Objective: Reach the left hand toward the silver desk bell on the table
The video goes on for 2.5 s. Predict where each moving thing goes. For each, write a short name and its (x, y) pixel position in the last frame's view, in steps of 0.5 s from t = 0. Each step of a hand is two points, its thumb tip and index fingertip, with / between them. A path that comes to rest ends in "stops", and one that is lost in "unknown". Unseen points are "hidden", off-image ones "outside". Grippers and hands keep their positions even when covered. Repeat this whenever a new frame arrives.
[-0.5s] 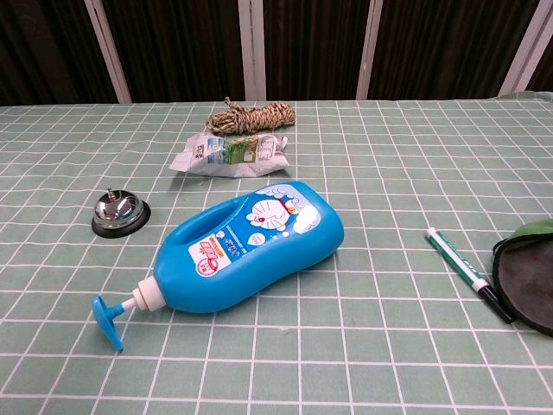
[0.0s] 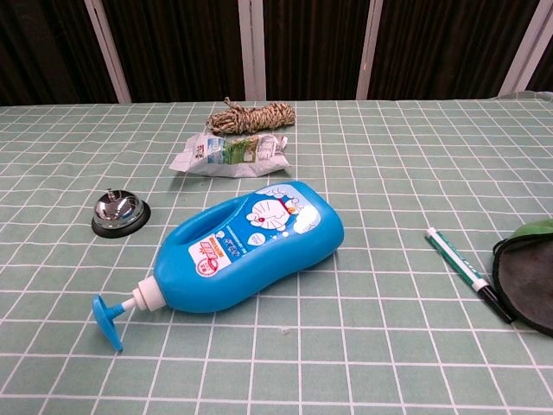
left robot hand with orange fingertips: outside outside (29, 227)/(87, 169) (56, 238)/(112, 183) (64, 223)/(114, 161) (70, 187)/(113, 118)

